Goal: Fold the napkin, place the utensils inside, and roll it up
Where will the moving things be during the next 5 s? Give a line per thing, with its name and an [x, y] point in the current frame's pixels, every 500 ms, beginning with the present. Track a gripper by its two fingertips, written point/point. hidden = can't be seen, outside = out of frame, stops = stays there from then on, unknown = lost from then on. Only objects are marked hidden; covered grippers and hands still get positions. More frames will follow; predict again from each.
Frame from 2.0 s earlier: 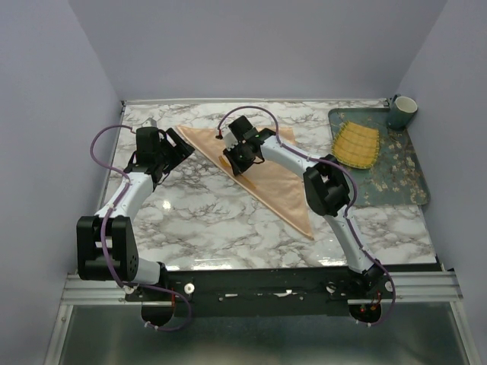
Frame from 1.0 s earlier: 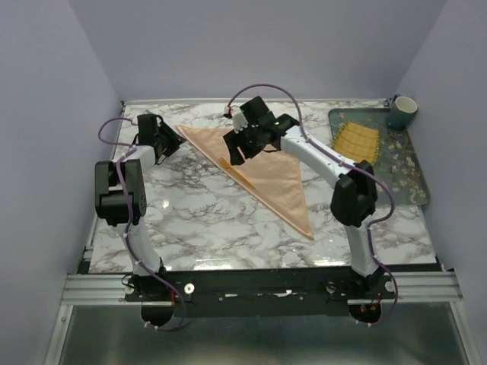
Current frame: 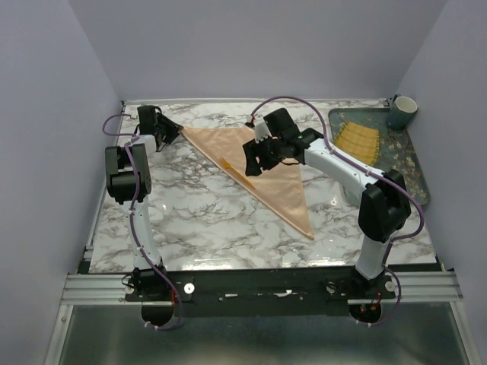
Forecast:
peach cloth napkin: [262, 166] [263, 166] [265, 167] [269, 168] stops
robot's left gripper: [177, 133]/[180, 127] [178, 132]/[178, 132] [186, 133]/[186, 133] [227, 143]/[227, 143] [247, 156]/[247, 156] [251, 163]/[251, 163] [255, 167]/[255, 167] [255, 182]/[265, 182] [235, 161]/[241, 159] [233, 167]/[238, 164] [232, 164]/[237, 162]
robot's right gripper: [246, 174]/[258, 166] [248, 177]/[260, 170] [257, 185]/[270, 180] [273, 189]/[285, 188] [275, 194]/[288, 193] [277, 194]/[290, 194] [278, 194]/[290, 195] [278, 194]/[292, 195] [260, 176]/[270, 180] [257, 178]/[268, 182] [258, 179]/[266, 181]

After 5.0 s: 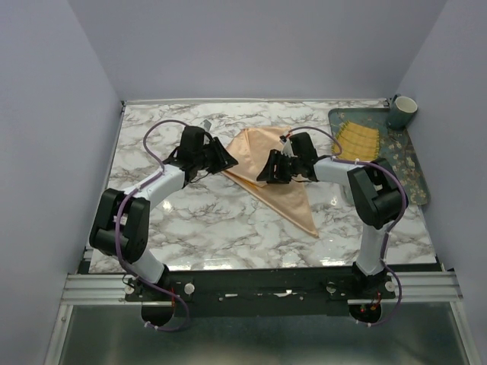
robot's left gripper: [232, 164]/[236, 162] [229, 162]/[234, 160] [232, 157]/[236, 155] [227, 156]/[228, 155] [224, 159]/[225, 159] [237, 149]/[247, 148] [306, 220]/[310, 225] [313, 237]/[314, 241] [312, 232]/[313, 238] [313, 231]/[313, 231] [298, 192]/[298, 192]
robot's right gripper: [258, 179]/[266, 181] [261, 182]/[261, 182] [261, 185]/[261, 185] [262, 188]/[262, 188] [262, 189]/[264, 190] [291, 171]/[308, 172] [336, 188]/[357, 198] [353, 183]/[376, 192] [351, 186]/[374, 195] [347, 188]/[370, 196] [342, 188]/[365, 195]

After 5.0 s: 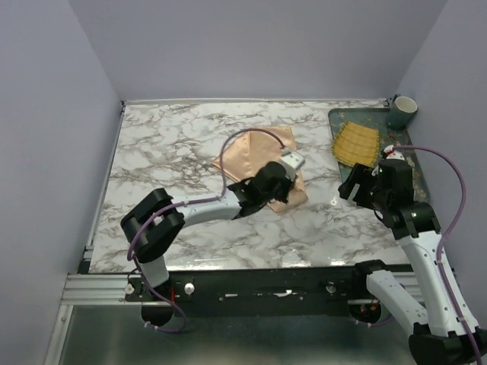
robot's left gripper: [293, 187]/[293, 187] [254, 154]/[254, 154] [237, 146]/[237, 146] [229, 150]/[229, 150] [222, 154]/[222, 154] [219, 159]/[219, 159] [216, 160]/[216, 160] [209, 161]/[217, 156] [225, 154]/[225, 154] [222, 161]/[223, 160] [217, 161]/[222, 159]
robot's right gripper: [342, 187]/[364, 195] [323, 177]/[344, 183] [316, 175]/[339, 181] [312, 174]/[333, 179] [311, 174]/[331, 179] [309, 175]/[329, 180] [303, 179]/[323, 182] [288, 177]/[306, 181] [278, 152]/[288, 155] [280, 161]/[287, 163] [276, 160]/[292, 160]

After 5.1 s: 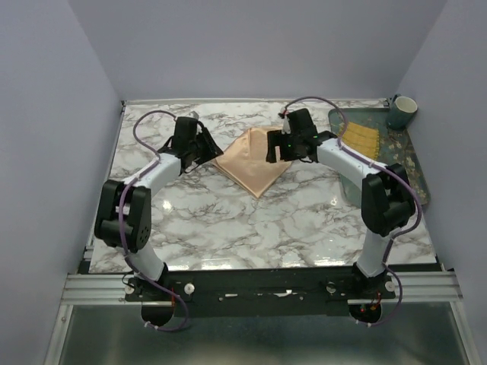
robot's left gripper: [214, 156]/[221, 152] [185, 151]/[193, 145] [186, 160]/[192, 154] [187, 160]/[193, 155] [188, 161]/[194, 157] stops
robot's right gripper: [267, 160]/[286, 157] [236, 183]/[247, 172] [237, 184]/[243, 177] [235, 184]/[240, 178] [238, 185]/[243, 179] [238, 187]/[243, 181] [239, 187]/[245, 180] [238, 187]/[245, 178] [240, 185]/[246, 177] stops

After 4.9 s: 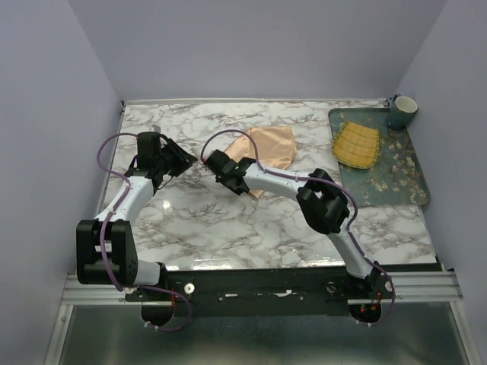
robot's left gripper: [191, 163]/[196, 158] [191, 164]/[196, 159] [205, 175]/[211, 167] [223, 179]/[233, 167] [219, 177]/[228, 166] [221, 178]/[231, 166] [226, 171]/[226, 171] [226, 172]/[226, 172] [225, 174]/[225, 174] [225, 175]/[225, 175] [221, 172]/[225, 168]
robot's right gripper: [242, 186]/[245, 182] [244, 184]/[245, 182] [243, 183]/[243, 183] [243, 185]/[243, 185] [242, 187]/[242, 187] [242, 187]/[242, 187] [242, 187]/[242, 187] [239, 190]/[248, 184] [231, 191]/[241, 181] [237, 187]/[242, 181] [234, 185]/[234, 185]

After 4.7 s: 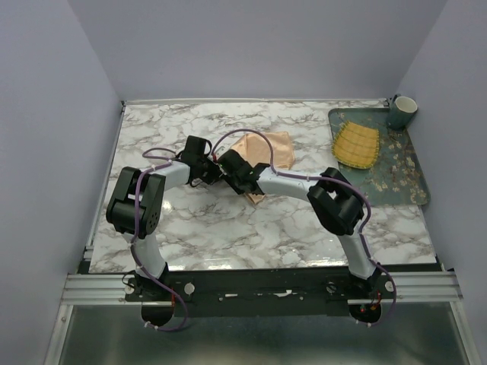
peach cloth napkin: [259, 163] [256, 165] [253, 167] [252, 168] [250, 168] [250, 168] [251, 167] [251, 166] stops
robot's left gripper: [225, 175]/[225, 175] [217, 172]/[225, 166] [221, 173]/[228, 169] [218, 184]/[230, 176] [209, 188]/[218, 178] [217, 178]/[220, 174] [221, 172]/[221, 172] stops
robot's right gripper: [239, 184]/[240, 184] [234, 187]/[234, 187] [234, 190]/[234, 190] [235, 192]/[235, 192] [235, 192]/[235, 192] [236, 192]/[236, 192] [237, 191]/[237, 191] [238, 187]/[245, 185] [233, 188]/[245, 177] [245, 201]/[257, 189] [249, 192]/[256, 186]

